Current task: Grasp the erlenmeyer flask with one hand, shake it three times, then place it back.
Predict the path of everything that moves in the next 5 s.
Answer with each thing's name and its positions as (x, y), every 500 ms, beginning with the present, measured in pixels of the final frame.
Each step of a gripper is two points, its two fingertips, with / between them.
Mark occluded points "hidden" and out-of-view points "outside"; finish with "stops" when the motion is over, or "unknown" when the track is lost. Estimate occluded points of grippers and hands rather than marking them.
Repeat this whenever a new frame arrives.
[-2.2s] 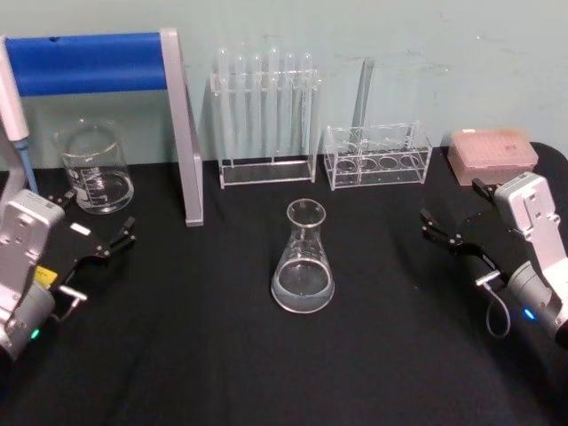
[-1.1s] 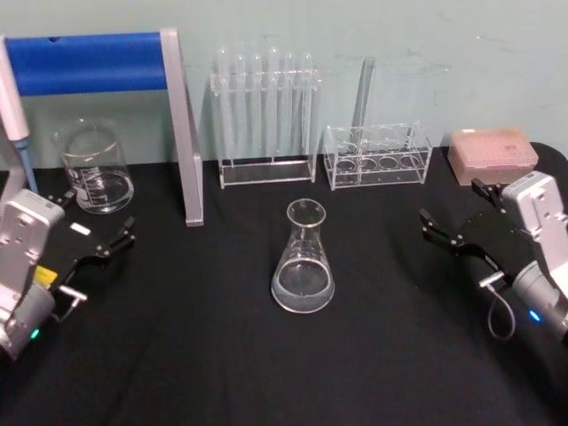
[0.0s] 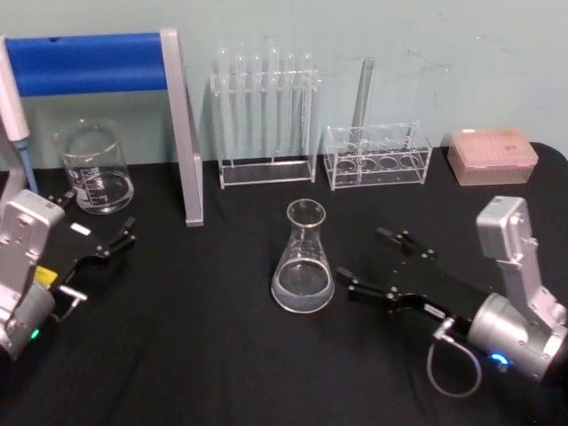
glass erlenmeyer flask: (304, 262) (304, 262) (304, 262) (304, 262) (304, 262) (304, 261) (307, 256) (307, 241) (309, 230) (285, 238) (246, 257)
robot's right gripper: (342, 271)/(380, 233) (308, 261)/(346, 225) (289, 245)/(328, 211) (280, 235)/(319, 202) (281, 233)/(319, 200) (287, 226)/(311, 207) (291, 224)/(309, 209) (290, 201)/(309, 185) (295, 195)/(314, 179) (278, 190)/(299, 174) (220, 225)/(239, 205)

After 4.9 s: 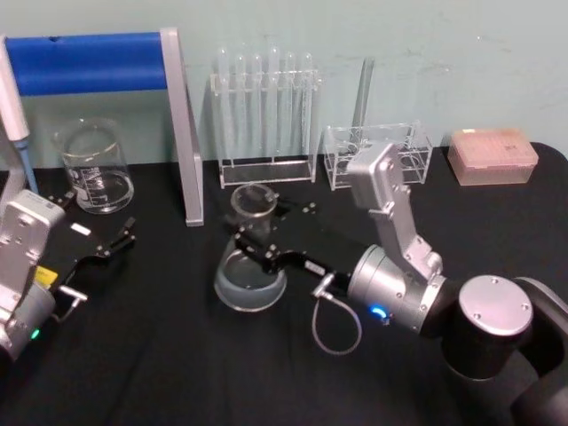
glass erlenmeyer flask: (251, 253) (243, 259) (306, 214) (369, 181) (363, 185) (303, 211) (278, 225) (321, 201) (361, 181) (368, 179) (328, 195)
robot's right gripper: (229, 219)/(248, 199) (213, 229)/(232, 209) (294, 171)/(315, 157) (367, 140)/(390, 131) (355, 142)/(378, 132) (282, 172)/(304, 157) (247, 196)/(268, 179) (293, 168)/(314, 154) (359, 138)/(382, 128) (369, 135)/(392, 127) (314, 156)/(336, 144)

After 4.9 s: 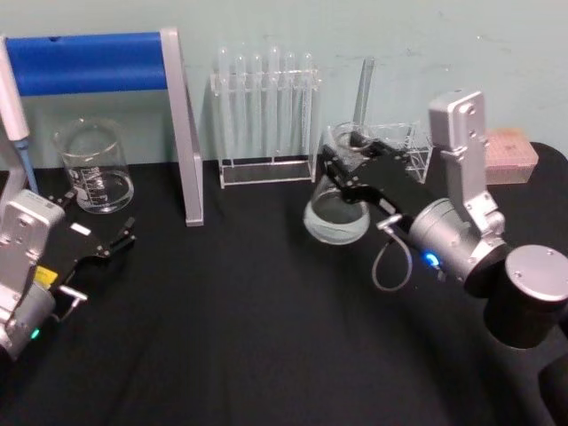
glass erlenmeyer flask: (341, 188) (276, 220) (239, 249) (288, 224) (336, 198) (371, 180) (347, 191) (328, 200) (316, 208) (313, 223) (311, 239)
robot's right gripper: (330, 149)/(352, 139) (257, 182)/(279, 167) (216, 214)/(236, 195) (242, 195)/(263, 178) (323, 152)/(345, 141) (373, 136)/(396, 127) (344, 149)/(367, 138) (305, 165)/(327, 152) (299, 170)/(321, 157) (297, 185)/(318, 172) (294, 204)/(315, 190)

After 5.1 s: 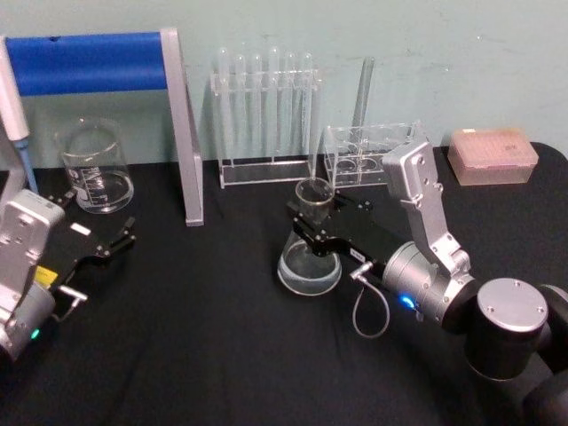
glass erlenmeyer flask: (311, 242) (311, 251) (311, 256) stops
robot's right gripper: (294, 206)/(314, 193) (294, 216)/(314, 203) (294, 221)/(314, 208) (295, 222)/(314, 209) (291, 225)/(318, 208) (283, 232)/(327, 203) (290, 238)/(334, 209) (318, 266)/(360, 232) (381, 238)/(427, 209) (415, 186)/(469, 161) (408, 185)/(460, 155)

